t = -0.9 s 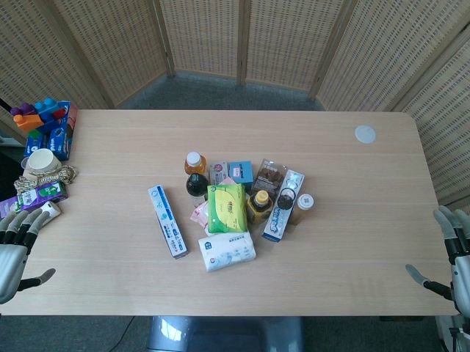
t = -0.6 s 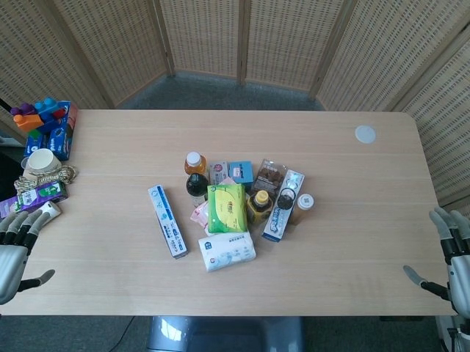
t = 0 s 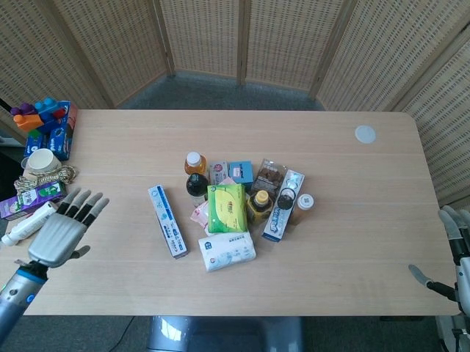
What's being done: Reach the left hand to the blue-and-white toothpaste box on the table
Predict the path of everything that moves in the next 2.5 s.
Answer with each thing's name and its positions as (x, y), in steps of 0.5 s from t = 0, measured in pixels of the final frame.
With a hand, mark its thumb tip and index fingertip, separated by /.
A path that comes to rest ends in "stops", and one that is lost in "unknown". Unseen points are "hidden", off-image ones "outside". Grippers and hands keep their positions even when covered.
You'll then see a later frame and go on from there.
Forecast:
blue-and-white toothpaste box: (167, 221) (167, 221) (167, 221) (167, 222) (163, 220) (159, 216)
left robot hand: (89, 247)/(109, 199) (128, 225)/(149, 195) (151, 218)/(171, 189) (157, 223)/(177, 201) (159, 225)/(177, 205) (154, 222)/(173, 202)
right robot hand: (410, 265)/(440, 211) (414, 263)/(445, 208) (429, 255)/(464, 203) (431, 256)/(468, 204) stops

